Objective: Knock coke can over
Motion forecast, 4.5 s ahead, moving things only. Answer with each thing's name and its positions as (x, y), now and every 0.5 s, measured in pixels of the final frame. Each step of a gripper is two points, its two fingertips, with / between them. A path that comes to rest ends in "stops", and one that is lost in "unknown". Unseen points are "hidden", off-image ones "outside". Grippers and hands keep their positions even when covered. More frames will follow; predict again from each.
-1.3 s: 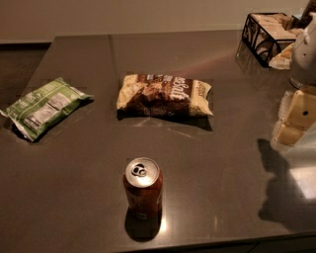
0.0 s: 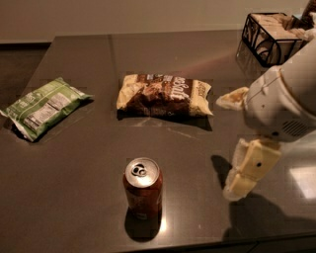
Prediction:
red coke can: (143, 188) (143, 188) (143, 188) (141, 189) (146, 179) (154, 164) (162, 149) (179, 143) (189, 138) (189, 136)
robot gripper: (228, 197)/(217, 102) (189, 216)/(183, 118) (152, 234)/(153, 130) (127, 223)/(129, 152) (125, 206)/(127, 155) (134, 187)/(136, 149) (144, 168)/(144, 143) (162, 164)/(161, 138) (175, 160)/(172, 134) (176, 159)/(174, 133)

